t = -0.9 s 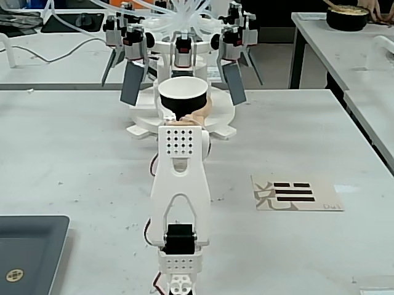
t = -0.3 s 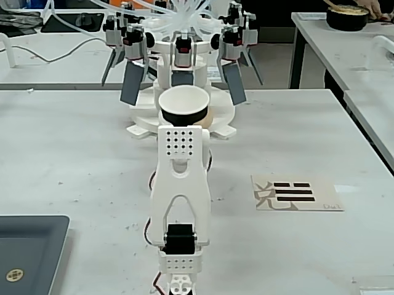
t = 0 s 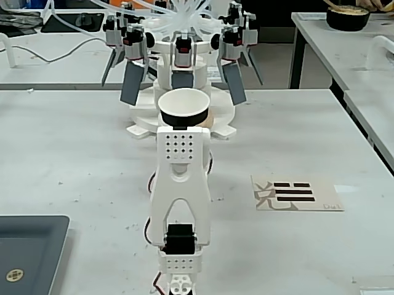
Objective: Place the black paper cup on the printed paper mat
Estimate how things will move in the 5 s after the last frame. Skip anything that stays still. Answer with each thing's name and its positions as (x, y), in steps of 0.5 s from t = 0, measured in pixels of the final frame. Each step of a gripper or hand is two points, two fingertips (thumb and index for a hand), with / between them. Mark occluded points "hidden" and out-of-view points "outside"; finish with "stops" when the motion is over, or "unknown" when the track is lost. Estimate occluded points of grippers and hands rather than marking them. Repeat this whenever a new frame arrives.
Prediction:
black paper cup: (183, 124) (184, 132) (199, 142) (224, 148) (258, 147) (287, 148) (300, 154) (301, 160) (298, 162) stops
white and tan robot gripper: (166, 107)/(204, 109) (165, 115)/(206, 117) (181, 123)/(222, 127) (208, 129)/(249, 136) (244, 128)/(284, 138) (275, 129)/(314, 141) (287, 135)/(325, 147) (287, 142)/(325, 154) (283, 145)/(323, 158) (277, 146)/(326, 161) (270, 141)/(332, 161)
human hand: (374, 9)/(382, 9) (383, 11)/(390, 13) outside outside outside outside outside outside outside outside outside

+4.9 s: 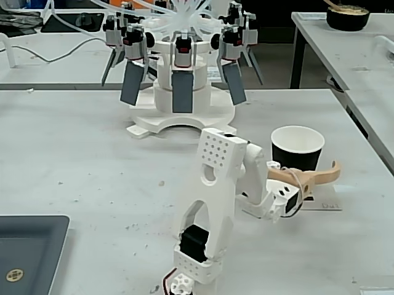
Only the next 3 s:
white and tan robot gripper: (277, 143)/(336, 162) (250, 138)/(321, 158) (218, 131)/(289, 146) (178, 119)/(234, 125) (160, 108)/(211, 110) (159, 93)/(206, 97) (161, 90)/(197, 94)

